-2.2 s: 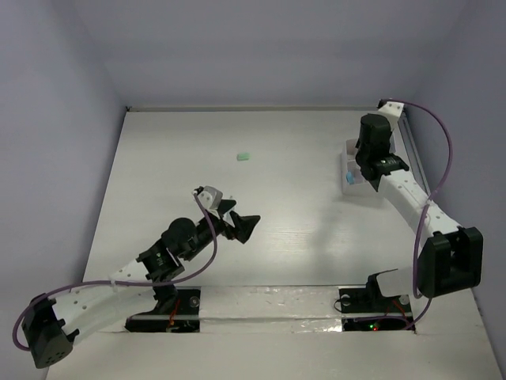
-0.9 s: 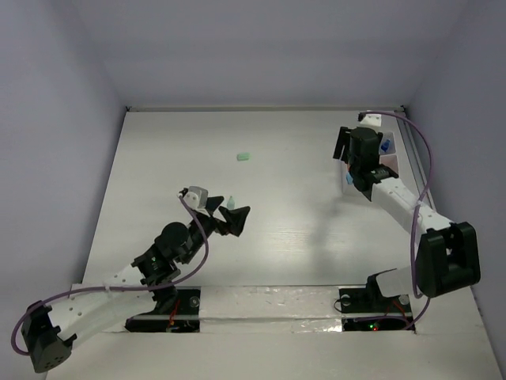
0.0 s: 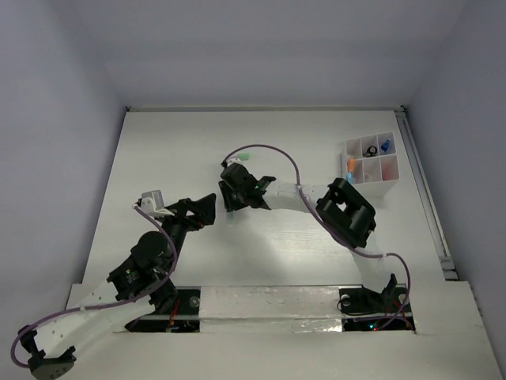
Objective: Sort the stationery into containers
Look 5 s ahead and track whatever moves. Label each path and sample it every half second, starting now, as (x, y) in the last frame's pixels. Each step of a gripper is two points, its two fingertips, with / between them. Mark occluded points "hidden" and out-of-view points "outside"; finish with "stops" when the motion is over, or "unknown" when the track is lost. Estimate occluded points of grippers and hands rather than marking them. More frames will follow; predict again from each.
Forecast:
green highlighter body: (231, 208) hidden hidden hidden (255, 194) (257, 191) (257, 187) (251, 187) (226, 180) (223, 176) (224, 176)
robot's left gripper: (190, 198)/(214, 194) (208, 210)/(224, 209) (238, 217)/(258, 218) (243, 198)/(262, 199) (254, 195)/(263, 196) (262, 196)/(270, 198) (263, 197)/(265, 198) (254, 199)/(256, 199) (228, 191)/(230, 191) (227, 188)/(229, 189) (226, 186)/(228, 186)
robot's right gripper: (225, 206)/(234, 203) (238, 202)/(243, 201) (250, 176)/(255, 175) (250, 185)/(255, 184) (248, 188)/(253, 186) (250, 184)/(254, 183) (252, 180)/(257, 178) (250, 179)/(256, 177) (259, 165)/(260, 164) (245, 154)/(253, 146) (245, 162)/(253, 148)

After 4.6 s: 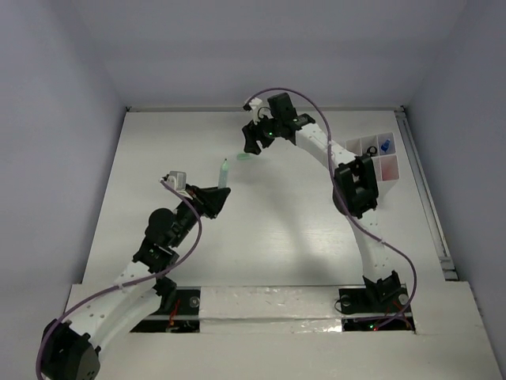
green highlighter body: (223, 176) (225, 176) (225, 177) (222, 174) (221, 174) (221, 176) (222, 178) (227, 184) (232, 182) stops
robot's left gripper: (226, 187)/(228, 187) (227, 186)/(229, 187) (226, 186)/(229, 187) (223, 184)/(226, 185) (222, 184)/(224, 184) (221, 186)/(223, 186) (222, 188)/(224, 188) (227, 196)/(230, 196) (234, 192)/(237, 192) stops
robot's right gripper: (244, 151)/(253, 140) (245, 163)/(253, 149) (236, 164)/(244, 149) (229, 164)/(237, 149) (233, 164)/(240, 153) (239, 167)/(244, 158) (240, 164)/(243, 161) (244, 151)/(248, 150) (239, 160)/(242, 160) stops

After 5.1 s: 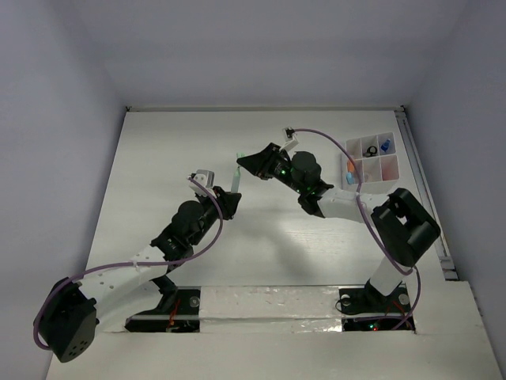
green highlighter body: (236, 182) (236, 180) (236, 178) (238, 177) (241, 174) (244, 173) (256, 171) (273, 168) (309, 158) (347, 156) (356, 163)
green highlighter cap: (240, 158) (239, 159) (238, 159) (240, 159) (243, 157) (247, 156) (260, 153) (278, 149) (317, 139) hidden hidden
robot's left gripper: (237, 193)/(239, 193) (237, 194)/(240, 194) (237, 190)/(240, 191) (238, 187)/(240, 187) (241, 183)/(244, 183) (243, 181)/(246, 181) (251, 176)/(254, 177) (259, 172)/(262, 173) (231, 176)/(246, 180) (225, 191)/(250, 200) (225, 192)/(249, 202)
robot's right gripper: (238, 159)/(241, 159) (238, 158)/(241, 159) (236, 159)/(239, 159) (236, 161)/(239, 161) (237, 160)/(240, 160) (241, 159)/(243, 160) (250, 157)/(252, 157) (260, 152)/(262, 153) (312, 136)/(316, 138) (360, 134)/(366, 136) (358, 142)/(364, 142)

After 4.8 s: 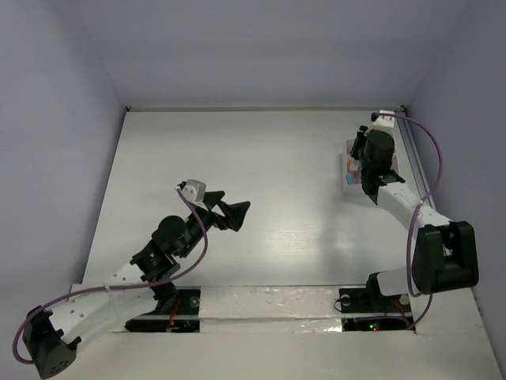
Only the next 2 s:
robot's left gripper: (224, 191)/(249, 201) (225, 192)/(250, 202) (225, 191)/(249, 202) (223, 191)/(248, 200) (216, 186)/(240, 192)
robot's right gripper: (358, 138)/(364, 139) (357, 147)/(363, 147) (357, 153)/(365, 154) (361, 143)/(379, 147) (369, 156)/(393, 148)

